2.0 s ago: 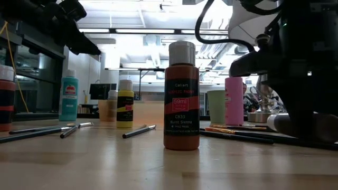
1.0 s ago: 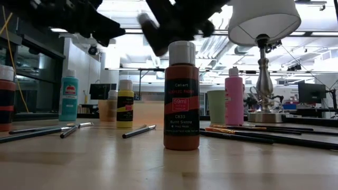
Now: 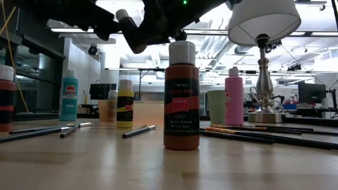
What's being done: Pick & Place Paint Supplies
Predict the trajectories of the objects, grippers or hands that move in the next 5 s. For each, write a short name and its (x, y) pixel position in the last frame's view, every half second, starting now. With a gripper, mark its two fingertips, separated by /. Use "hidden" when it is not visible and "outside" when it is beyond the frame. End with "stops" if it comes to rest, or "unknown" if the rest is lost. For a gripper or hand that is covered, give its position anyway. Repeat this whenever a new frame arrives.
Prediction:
dark paint bottle with white cap: (131, 31) (130, 36) (132, 38) (132, 40) (133, 42) (133, 56) (129, 75) hidden hidden hidden hidden
robot's left gripper: (125, 28)/(116, 18) (130, 35)/(120, 26) (131, 34)/(121, 24) (130, 35)/(125, 30) (130, 34)/(125, 29) (129, 51)/(127, 49) (125, 73)/(126, 73) (125, 92)/(126, 92) (119, 98)/(121, 98) (119, 97)/(122, 98) (121, 83)/(124, 83)
robot's right gripper: (132, 42)/(137, 44) (132, 46)/(136, 48) (134, 48)/(137, 50) (135, 51)/(139, 53) (133, 50)/(140, 53) (153, 60)/(164, 65) (163, 58)/(174, 62) (163, 58)/(174, 62) (163, 58)/(173, 62) (163, 58)/(173, 62) (167, 63)/(178, 66)

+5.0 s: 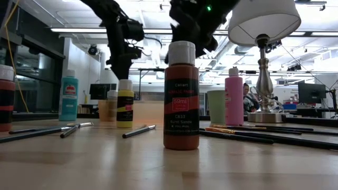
burnt sienna paint bottle: (182, 97) (182, 97) (182, 97) (182, 97) (181, 97) (180, 96) (169, 91) (164, 75) stops
robot's left gripper: (121, 83)/(124, 83) (124, 60)/(126, 58) (122, 48)/(121, 45) (125, 42)/(123, 38) (125, 41)/(123, 37) (125, 41)/(123, 37) (126, 40)/(124, 36) (136, 39)/(130, 33) (154, 50)/(150, 45) (161, 57)/(153, 47) (165, 55)/(159, 45)
robot's right gripper: (167, 63)/(178, 66) (200, 88)/(209, 88) (232, 67)/(232, 79) (218, 95)/(211, 102) (192, 120)/(189, 123) (171, 134)/(171, 133) (162, 127)/(164, 129) (159, 91)/(162, 95) stops

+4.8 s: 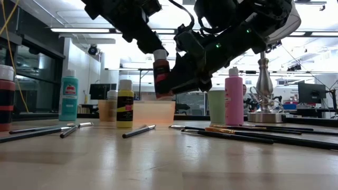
burnt sienna paint bottle: (162, 75) (162, 75) (162, 76) (159, 78) (151, 81) (142, 86) (133, 92) (121, 101) (115, 105) stops
robot's left gripper: (167, 53)/(160, 43) (165, 63)/(159, 53) (166, 62)/(163, 57) (164, 63)/(161, 60) (158, 57)/(156, 57) (144, 72)/(145, 73) (133, 85)/(136, 86) (125, 93)/(128, 94) (120, 96)/(124, 97) (120, 94)/(127, 97) (123, 64)/(130, 64)
robot's right gripper: (159, 90)/(162, 93) (159, 89)/(162, 93) (160, 91)/(163, 94) (160, 91)/(163, 95) (170, 86)/(175, 91) (171, 86)/(177, 91) (171, 86)/(177, 91) (171, 86)/(177, 91) (171, 86)/(177, 90) (171, 85)/(177, 90) (168, 94)/(174, 98)

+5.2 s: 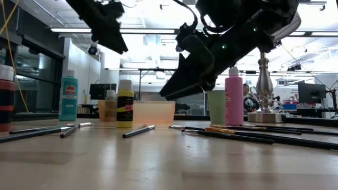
yellow paint bottle: (125, 105) (125, 105) (125, 105) (125, 105) (125, 105) (125, 98) (125, 80) (123, 69) (121, 66) (123, 66) (135, 65)
robot's left gripper: (122, 53)/(127, 51) (117, 58)/(118, 56) (116, 58)/(117, 57) (116, 59)/(117, 57) (116, 59)/(117, 57) (118, 57)/(118, 54) (127, 44)/(120, 35) (131, 51)/(125, 42) (128, 50)/(126, 46) (128, 51)/(125, 47) (136, 51)/(138, 51)
robot's right gripper: (161, 93)/(166, 97) (146, 91)/(152, 94) (130, 104)/(140, 104) (120, 111)/(131, 112) (121, 112)/(127, 112) (121, 102)/(126, 103) (126, 84)/(130, 86) (119, 72)/(123, 75) (119, 72)/(123, 74) (118, 74)/(125, 77) (144, 76)/(155, 80)

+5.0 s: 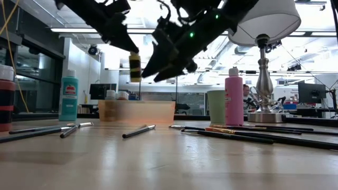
yellow paint bottle: (135, 65) (140, 83) (137, 99) (134, 105) stops
robot's left gripper: (136, 51)/(138, 51) (138, 73)/(142, 74) (134, 91)/(139, 91) (130, 94)/(135, 94) (128, 94)/(135, 94) (133, 76)/(138, 76) (119, 46)/(122, 44) (67, 59)/(66, 52) (38, 55)/(20, 44) (27, 54)/(3, 43) (23, 58)/outside
robot's right gripper: (144, 76)/(155, 80) (144, 71)/(156, 75) (144, 71)/(156, 75) (144, 71)/(156, 76) (143, 71)/(155, 76) (148, 74)/(160, 77) (190, 31)/(196, 38) (208, 6)/(212, 19) (214, 15)/(216, 27) stops

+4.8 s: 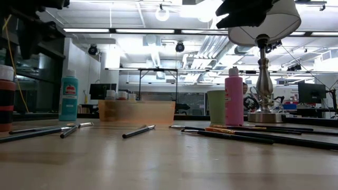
red-orange paint bottle: (4, 99) (4, 99) (4, 99) (3, 99) (49, 69) (113, 67) (134, 86) (135, 99) (131, 104) stops
robot's left gripper: (28, 53)/outside (28, 67)/outside (21, 78)/outside (12, 74)/outside (62, 48)/(51, 44) (121, 52)/(119, 51) (138, 79)/(139, 79) (132, 92)/(134, 92) (130, 93)/(133, 94) (129, 98)/(131, 98) (127, 97)/(131, 97)

